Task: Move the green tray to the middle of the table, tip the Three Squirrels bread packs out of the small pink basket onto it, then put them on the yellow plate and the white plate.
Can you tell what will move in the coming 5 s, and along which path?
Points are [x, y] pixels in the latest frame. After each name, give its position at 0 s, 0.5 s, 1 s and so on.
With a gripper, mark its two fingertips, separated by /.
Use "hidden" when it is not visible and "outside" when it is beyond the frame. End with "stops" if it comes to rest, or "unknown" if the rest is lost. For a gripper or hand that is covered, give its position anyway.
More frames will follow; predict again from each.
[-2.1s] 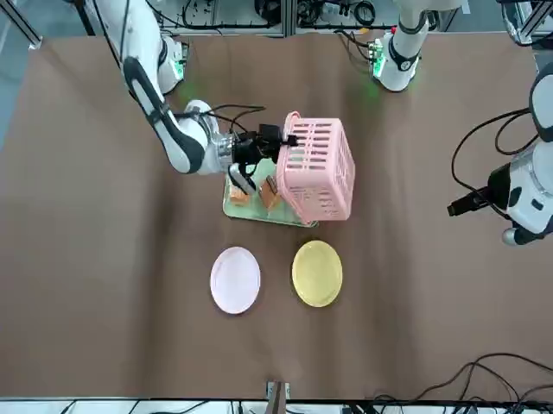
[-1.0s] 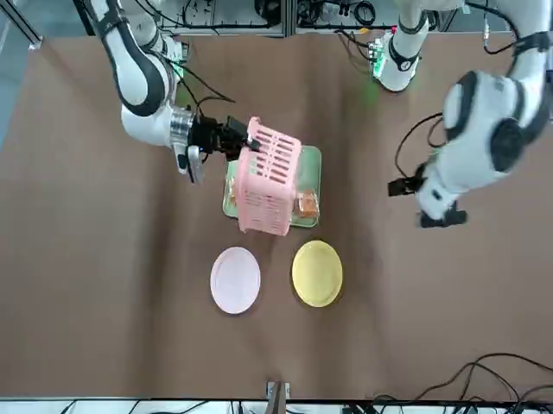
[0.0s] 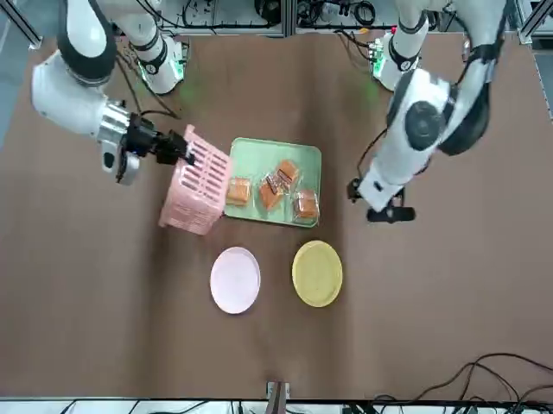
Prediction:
small pink basket: [197, 182] [148, 181] [118, 182] [113, 185] [108, 189] stops
left gripper: [194, 160]/[188, 163] [155, 165]/[149, 167] [136, 169]/[130, 171] [138, 176]/[133, 178] [141, 183]/[136, 185] [143, 188]/[138, 189] [143, 188]/[138, 191] [117, 191]/[111, 197] [83, 184]/[78, 192] [55, 169]/[51, 178] [41, 160]/[38, 169]
right gripper: [349, 188]/[353, 202] [322, 180]/[333, 193] [288, 190]/[303, 191] [280, 190]/[296, 194] [273, 190]/[289, 196] [266, 190]/[283, 199] [262, 193]/[281, 203] [261, 193]/[280, 203] [262, 193]/[278, 201] [263, 193]/[277, 202] [265, 189]/[278, 198]

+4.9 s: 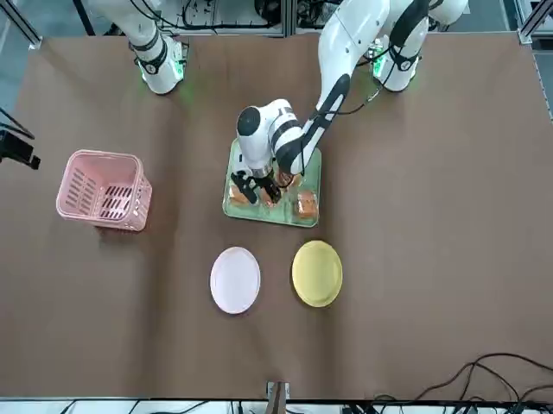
wrapped bread pack: [269, 193] [274, 181] [270, 167] [259, 159] [251, 159] [246, 165] hidden hidden [245, 159] stops
right gripper: [264, 192]/[276, 201] [270, 178]/[282, 185] [266, 163]/[277, 169] [255, 154]/[266, 159] [247, 153]/[258, 156] [242, 157]/[254, 160] [250, 159]/[261, 162] [264, 161]/[273, 165] [276, 168]/[283, 171] [282, 172]/[288, 175] [286, 171]/[292, 174]

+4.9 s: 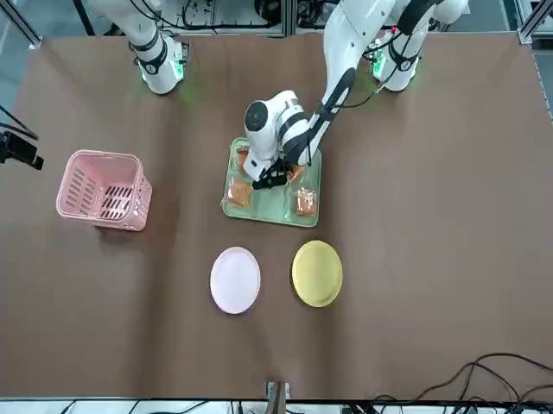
wrapped bread pack: [295, 171] [298, 171] [301, 171] [301, 170] [302, 169] [305, 168] stops
left gripper: [43, 160]/[41, 169] [43, 160]/[41, 169] [43, 160]/[41, 169] [43, 160]/[41, 169] [43, 160]/[41, 169] [44, 160]/[41, 169] [45, 160]/[42, 169] [46, 159]/[43, 169] [48, 159]/[45, 168] [76, 167]/[73, 179] [104, 176]/[101, 190]
right gripper: [285, 172]/[291, 174] [288, 171]/[294, 173] [290, 170]/[296, 172] [291, 168]/[297, 170] [292, 166]/[298, 169] [295, 165]/[301, 168] [301, 166]/[308, 169] [314, 175]/[323, 177] [353, 207]/[368, 209] [364, 210]/[378, 207] [376, 212]/[388, 205]

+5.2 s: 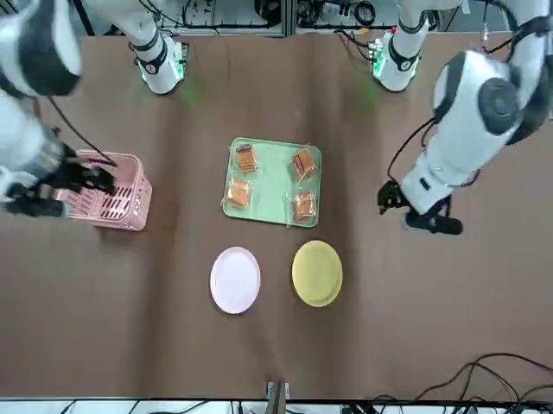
wrapped bread pack: [239, 193] [239, 193] [239, 193] [239, 193] [239, 193] [240, 192] [241, 191] [241, 191] [233, 220] [225, 256] [220, 289]
wrapped bread pack: [303, 207] [303, 207] [303, 207] [303, 207] [303, 207] [303, 208] [303, 211] [303, 216] [327, 245] [331, 262] [321, 272]
left gripper: [115, 179]/[112, 194] [161, 198]/[169, 207] [205, 212]/[221, 217] [222, 208]/[239, 212] [229, 199]/[247, 202] [234, 193]/[251, 197] [236, 191]/[251, 196] [237, 191]/[251, 196] [228, 218]/[242, 224] [219, 251]/[233, 257] [215, 284]/[229, 290]
right gripper: [380, 213]/[391, 204] [345, 202]/[360, 202] [310, 194]/[328, 200] [295, 199]/[314, 205] [290, 204]/[311, 209] [289, 206]/[309, 211] [291, 209]/[309, 213] [294, 212]/[309, 216] [319, 238]/[334, 243] [322, 255]/[338, 260] [314, 265]/[328, 270]

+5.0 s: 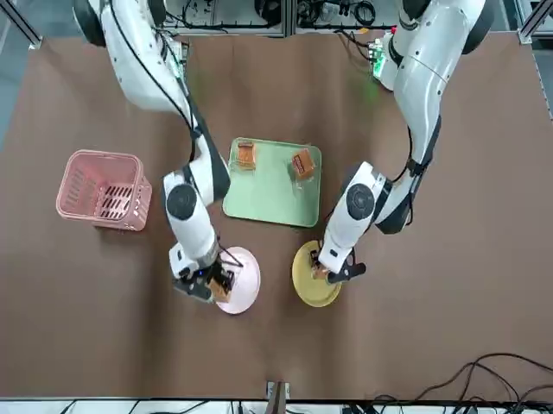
wrapped bread pack: [220, 289] [228, 288] [232, 284] stops
wrapped bread pack: [303, 164] [303, 164] [303, 164] [303, 164] [303, 164] [303, 164] [303, 164] [302, 166] [301, 169] [301, 176] [322, 205]
left gripper: [215, 284]/[229, 290] [223, 283]/[237, 288] [226, 279]/[241, 284] [227, 276]/[245, 281] [223, 262]/[244, 266] [222, 217]/[243, 221] [239, 175]/[258, 179] [240, 166]/[259, 169] [240, 157]/[259, 161] [242, 151]/[261, 155] [243, 152]/[262, 155]
right gripper: [314, 265]/[328, 270] [314, 269]/[328, 273] [312, 271]/[329, 276] [310, 264]/[330, 268] [305, 220]/[325, 226] [293, 185]/[312, 191] [288, 168]/[307, 173] [286, 167]/[305, 172] [288, 168]/[305, 173] [292, 174]/[307, 178] [314, 199]/[328, 204]

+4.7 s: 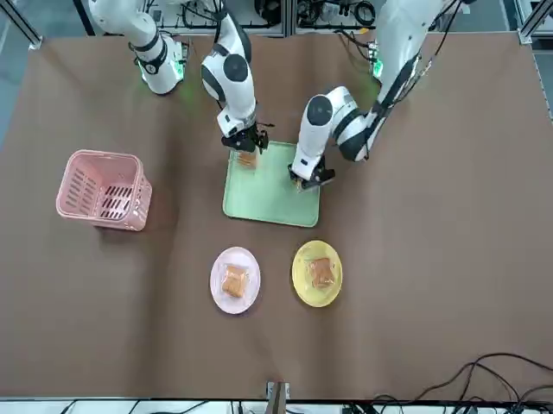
wrapped bread pack: [246, 157] [247, 159] [248, 160] [248, 161] [248, 161] [248, 161] [247, 162] [247, 163] [247, 165] [245, 171] [236, 197]
wrapped bread pack: [302, 179] [335, 223] [330, 250] [326, 270] [325, 278] [324, 283] stops
left gripper: [244, 149]/[263, 153] [243, 154]/[261, 157] [244, 157]/[260, 160] [246, 159]/[260, 162] [247, 160]/[259, 162] [247, 160]/[259, 162] [247, 160]/[258, 162] [247, 161]/[258, 163] [246, 162]/[258, 165] [244, 167]/[255, 170] [233, 191]/[244, 195]
right gripper: [293, 177]/[308, 181] [327, 214]/[342, 220] [322, 241]/[336, 247] [318, 261]/[333, 267] [318, 269]/[332, 274] [318, 275]/[331, 280] [315, 278]/[329, 282] [313, 279]/[327, 283] [313, 279]/[327, 284] [311, 280]/[329, 284] [308, 280]/[330, 285]

